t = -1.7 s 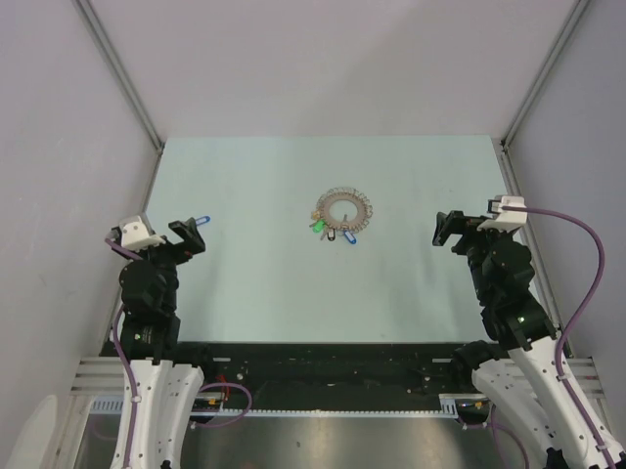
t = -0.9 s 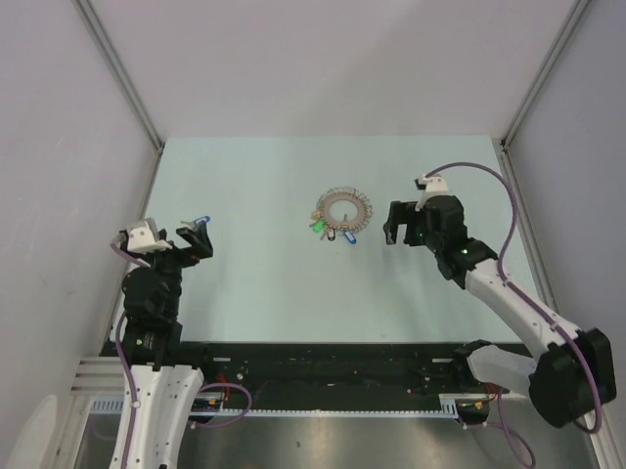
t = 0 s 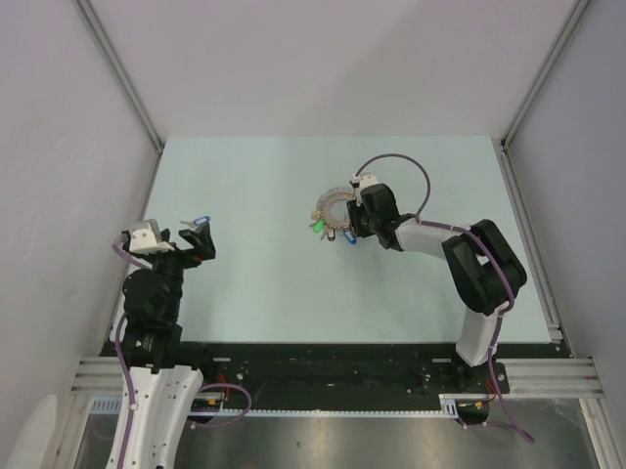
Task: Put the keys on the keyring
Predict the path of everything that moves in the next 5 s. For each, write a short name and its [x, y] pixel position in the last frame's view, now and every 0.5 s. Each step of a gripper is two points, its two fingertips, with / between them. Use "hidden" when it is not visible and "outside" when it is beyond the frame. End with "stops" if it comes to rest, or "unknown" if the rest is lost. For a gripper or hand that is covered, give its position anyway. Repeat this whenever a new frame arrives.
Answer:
large metal keyring with tagged keys: [343, 212] [337, 235] [331, 258] [335, 277] [337, 282] [337, 282] [337, 281] [338, 274] stops
robot's left gripper: [170, 229]/[205, 221] [171, 229]/[206, 222] [172, 229]/[207, 222] [178, 229]/[213, 223] [184, 230]/[218, 225] [185, 230]/[220, 225] stops
robot's right gripper: [352, 226]/[362, 223] [357, 226]/[359, 225] [340, 254]/[340, 254] [344, 300]/[344, 300] [348, 290]/[354, 286] [347, 306]/[355, 300] [349, 308]/[359, 301] [367, 290]/[374, 287] [358, 288]/[364, 287] [356, 289]/[359, 288] [354, 290]/[356, 290]

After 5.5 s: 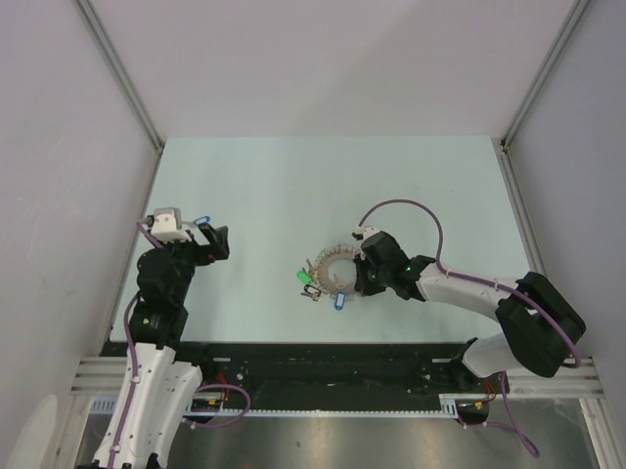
large metal keyring with tagged keys: [340, 274] [348, 274] [353, 257] [349, 252] [332, 257] [327, 266] [323, 269] [305, 260] [308, 264] [310, 266] [318, 263]
robot's left gripper: [191, 231]/[225, 227] [237, 229]/[265, 239] [279, 225]/[299, 249] [314, 227]/[322, 244] [329, 234]/[333, 248] [336, 246]/[336, 247] [323, 243]/[323, 243] [307, 242]/[307, 242] [308, 241]/[308, 241] [305, 243]/[305, 243] [306, 248]/[306, 248]
robot's right gripper: [356, 287]/[356, 287] [353, 255]/[353, 255] [350, 231]/[350, 231] [342, 233]/[342, 233] [337, 238]/[337, 238] [335, 240]/[335, 240] [339, 244]/[344, 235] [309, 280]/[328, 259] [294, 273]/[318, 254] [311, 262]/[311, 261] [315, 265]/[315, 265]

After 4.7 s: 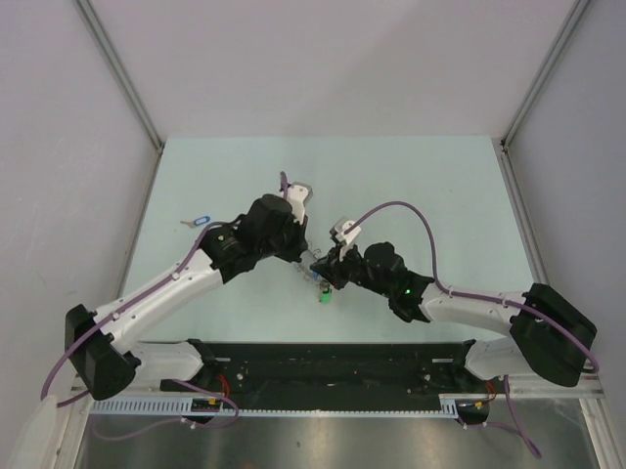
large metal keyring with tagged keys: [311, 267] [323, 261] [327, 265] [325, 270] [324, 270] [323, 274] [322, 277] [322, 278] [322, 279] stops
robot's left gripper: [305, 245]/[305, 245] [307, 251]/[307, 251] [300, 248]/[309, 253] [290, 251]/[305, 267] [311, 241]/[321, 261] [324, 257]/[327, 267] [326, 261]/[328, 267] [326, 260]/[327, 264] [326, 256]/[329, 266] [328, 260]/[328, 260] [325, 259]/[325, 259]
robot's right gripper: [314, 263]/[314, 263] [320, 262]/[320, 262] [330, 268]/[331, 268] [332, 266]/[332, 266] [332, 270]/[332, 270] [332, 272]/[332, 272] [331, 274]/[332, 273] stops

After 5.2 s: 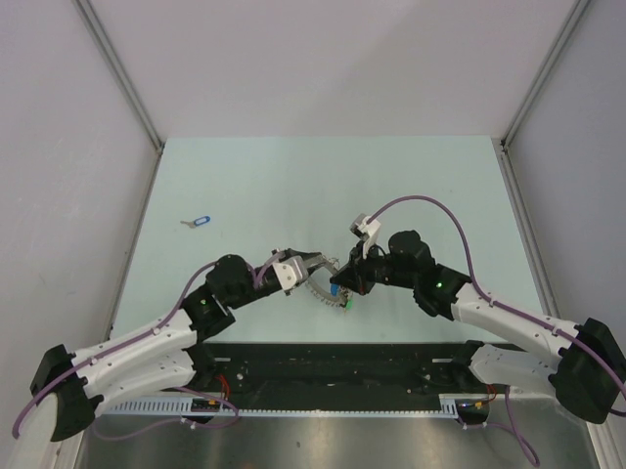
large metal keyring with tagged keys: [327, 281] [329, 281] [332, 277] [340, 279] [344, 281] [344, 281] [344, 281] [344, 281] [348, 275] [361, 256] [347, 239]
robot's left gripper: [321, 254]/[325, 262] [322, 251]/[330, 268] [307, 241]/[324, 264] [261, 214]/[289, 231] [246, 213]/[276, 228] [241, 218]/[273, 233] [238, 218]/[270, 232] stops
robot's right gripper: [332, 277]/[332, 277] [333, 277]/[333, 277] [339, 273]/[340, 272] [349, 263]/[351, 263] [368, 274]/[386, 275] [363, 261]/[374, 259] [359, 258]/[364, 256] [361, 257]/[362, 257] [362, 259]/[362, 259] [375, 231]/[375, 231] [347, 221]/[347, 221]

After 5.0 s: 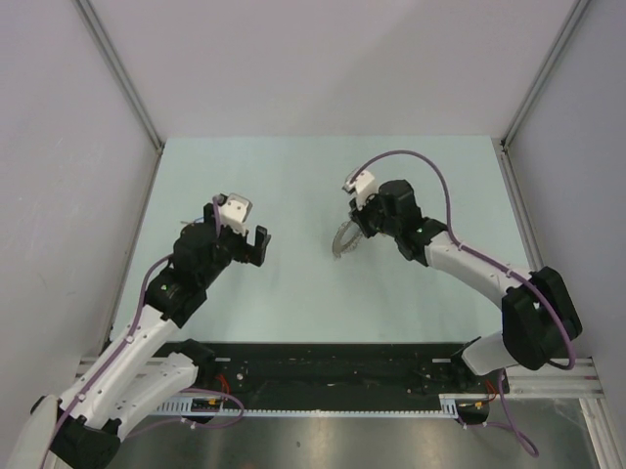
large metal keyring with tagged keys: [349, 235] [330, 268] [328, 284] [325, 291] [335, 289] [334, 283] [335, 283] [335, 288] [335, 288] [342, 277] [356, 270]
key with blue tag: [197, 222] [197, 222] [197, 222] [197, 222] hidden hidden [197, 222] [198, 223] [199, 227] [240, 235] [268, 257]
robot's left gripper: [236, 220]/[268, 234] [233, 218]/[266, 232] [277, 234]/[295, 260] [303, 254]/[310, 276] [230, 220]/[256, 221] [187, 220]/[204, 214] [194, 222]/[201, 220] [195, 221]/[199, 220] [201, 225]/[201, 225] [261, 219]/[261, 219] [279, 251]/[279, 251]
robot's right gripper: [352, 217]/[352, 217] [320, 265]/[320, 265] [323, 268]/[323, 268] [324, 270]/[324, 270] [336, 264]/[336, 264] [336, 260]/[336, 260] [338, 260]/[338, 260] [337, 261]/[337, 261] [337, 261]/[337, 261] [347, 252]/[347, 252] [362, 245]/[362, 245]

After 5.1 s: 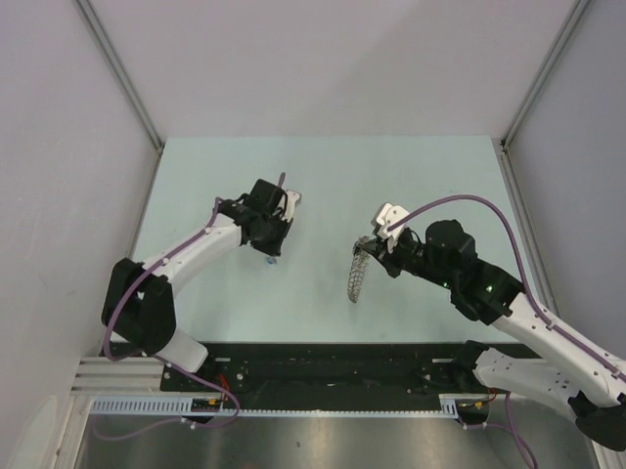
large metal keyring with tagged keys: [358, 270] [365, 272] [371, 274] [362, 281] [347, 289] [340, 290] [336, 290] [334, 291] [335, 292] [334, 291] [334, 285]
key with blue tag: [271, 259] [297, 265] [323, 271] [323, 271] [323, 271] [323, 271] [323, 271] [323, 271] [323, 271] hidden [323, 271]
robot's left gripper: [279, 254]/[279, 254] [319, 265]/[319, 265] [339, 261]/[348, 270] [313, 207]/[327, 218] [323, 227]/[329, 249] [333, 250]/[333, 266] [335, 258]/[335, 265] [336, 266]/[336, 269] [335, 271]/[335, 271] [335, 274]/[335, 274] [330, 263]/[330, 263]
robot's right gripper: [363, 245]/[363, 245] [377, 246]/[377, 246] [384, 247]/[384, 247] [372, 255]/[372, 255] [350, 264]/[350, 264] [341, 267]/[341, 267] [338, 266]/[338, 266] [336, 266]/[336, 266] [334, 267]/[334, 267] [340, 258]/[350, 233] [342, 265]/[348, 246]

